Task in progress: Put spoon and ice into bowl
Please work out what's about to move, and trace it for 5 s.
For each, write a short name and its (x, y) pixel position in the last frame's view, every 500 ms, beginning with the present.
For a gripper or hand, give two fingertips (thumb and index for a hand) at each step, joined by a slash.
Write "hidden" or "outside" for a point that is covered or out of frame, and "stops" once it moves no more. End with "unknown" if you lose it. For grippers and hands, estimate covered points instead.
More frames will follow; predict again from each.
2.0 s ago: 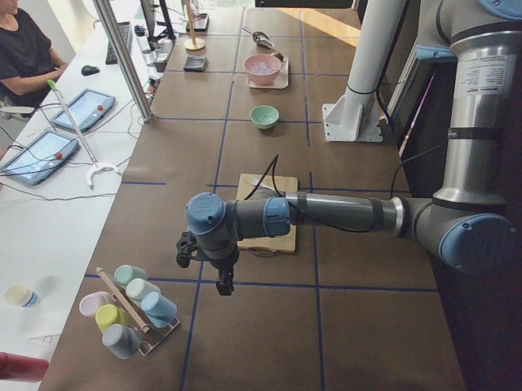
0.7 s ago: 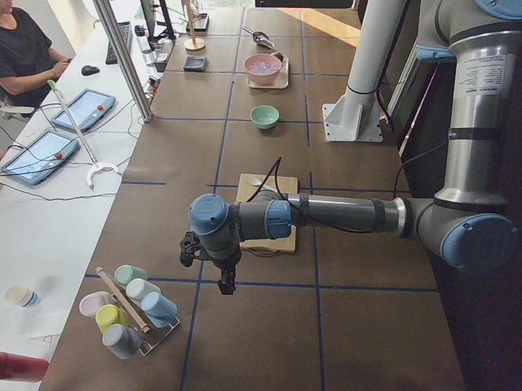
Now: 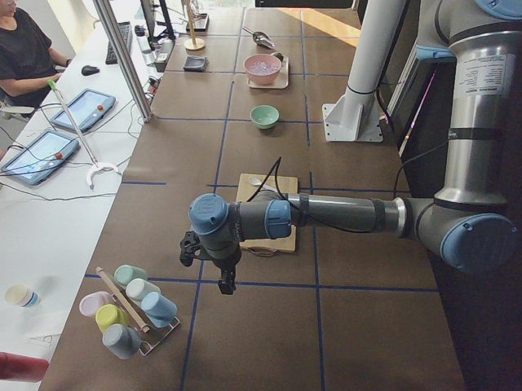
white spoon: (266, 187) (266, 187) (266, 187) (266, 187) (266, 187) (266, 187) (266, 187) (267, 188) (267, 188) (266, 164) (272, 128)
left gripper: (227, 295)/(228, 291) (227, 270)/(229, 266) (228, 245)/(230, 242) (228, 220)/(231, 217) (237, 209)/(237, 205) (247, 198)/(244, 194) (254, 191)/(249, 187) (257, 189)/(252, 185) (260, 187)/(256, 184) (262, 164)/(257, 161) (268, 129)/(264, 126)
human hand (person's left) on the right: (67, 64)/(71, 65) (65, 66)/(69, 68) (62, 68)/(66, 70) (60, 70)/(64, 72) stops

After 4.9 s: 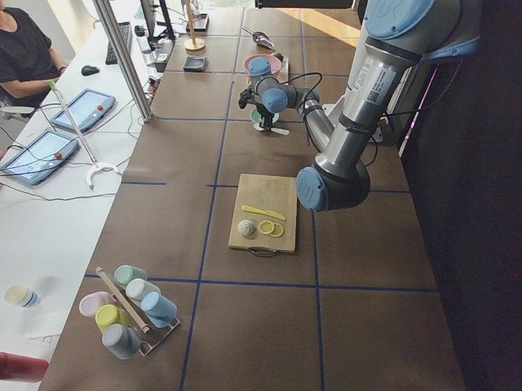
white spoon: (272, 129) (272, 120) (272, 111) (272, 115) (271, 119) hidden hidden hidden hidden hidden hidden
clear ice cube: hidden hidden hidden hidden (265, 68) (265, 68) (265, 68) (265, 68) (265, 68) (265, 71) (265, 80)
left gripper: (268, 130)/(263, 128) (269, 121)/(265, 119) (270, 113)/(266, 111) (258, 128)/(254, 125) (246, 142)/(242, 139) (243, 152)/(238, 148) (239, 161)/(235, 158) stops
right gripper: outside outside (260, 10)/(262, 10) (259, 19)/(261, 19) (258, 28)/(260, 28) (261, 45)/(263, 44) (265, 64)/(268, 63) (265, 69)/(268, 68) (264, 69)/(267, 68) (263, 72)/(266, 71) (263, 80)/(266, 79)

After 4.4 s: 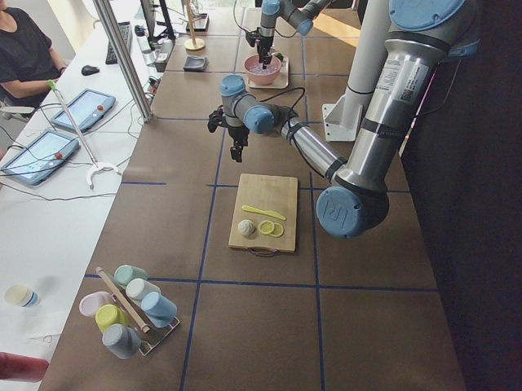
clear ice cube: (265, 68) (265, 77) (265, 86) (264, 95) (263, 95) (262, 95) (261, 98) (262, 107) (262, 116) stops
left gripper: (238, 163)/(234, 160) (238, 163)/(234, 160) (238, 164)/(234, 161) (237, 164)/(233, 161) (237, 167)/(233, 164) (237, 169)/(233, 166) (234, 181)/(230, 177) (226, 205)/(223, 201) (217, 230)/(216, 225) (217, 248)/(216, 243) (222, 260)/(222, 255)
right gripper: (263, 69)/(266, 68) (263, 78)/(266, 77) (263, 86)/(266, 85) (263, 95)/(266, 94) (262, 95)/(265, 94) (261, 95)/(263, 94) (258, 83)/(261, 82) (253, 54)/(256, 53) (248, 25)/(251, 24) outside outside
human hand (person's right) on the left: (58, 77)/(62, 79) (58, 77)/(62, 79) (58, 77)/(62, 79) (58, 77)/(62, 79) (58, 77)/(62, 79) (58, 77)/(62, 79) (58, 76)/(62, 79) (59, 76)/(63, 78) (59, 76)/(63, 78) (66, 73)/(70, 75) (76, 69)/(82, 71)
human hand (person's left) on the right: (59, 71)/(63, 74) (59, 71)/(63, 74) (59, 71)/(63, 74) (59, 71)/(63, 74) (59, 71)/(63, 74) (59, 71)/(63, 74) (59, 71)/(63, 74) (59, 70)/(63, 74) (59, 70)/(64, 73) (74, 61)/(78, 63) (98, 46)/(104, 44)

